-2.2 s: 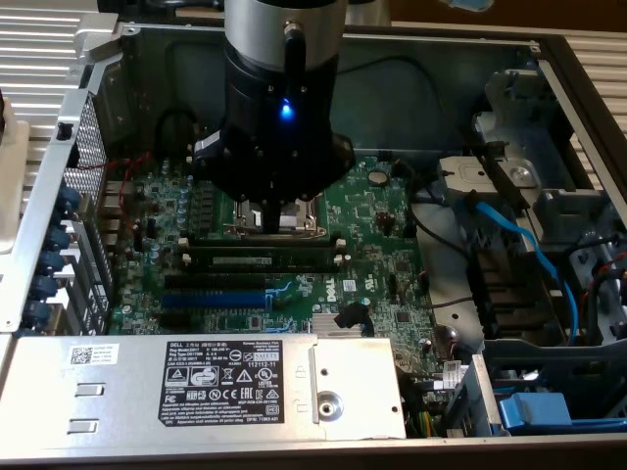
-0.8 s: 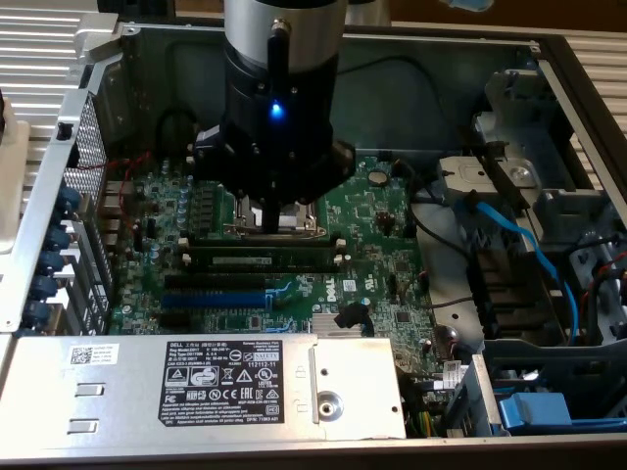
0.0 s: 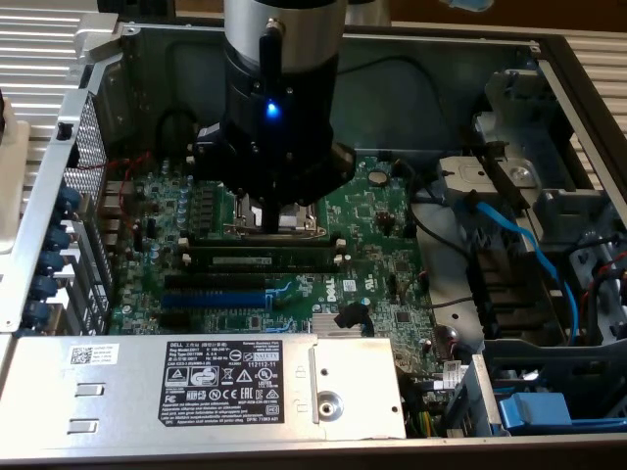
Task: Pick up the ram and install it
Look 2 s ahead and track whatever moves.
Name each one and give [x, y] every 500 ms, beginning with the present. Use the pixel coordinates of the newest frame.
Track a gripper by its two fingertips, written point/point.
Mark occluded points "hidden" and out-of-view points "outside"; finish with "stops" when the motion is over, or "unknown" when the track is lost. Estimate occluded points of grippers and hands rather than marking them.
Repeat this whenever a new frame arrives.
gripper: [271, 235]/[270, 235] [271, 236]/[270, 236] [272, 245]/[272, 245] [274, 245]/[274, 245] [279, 246]/[279, 246]

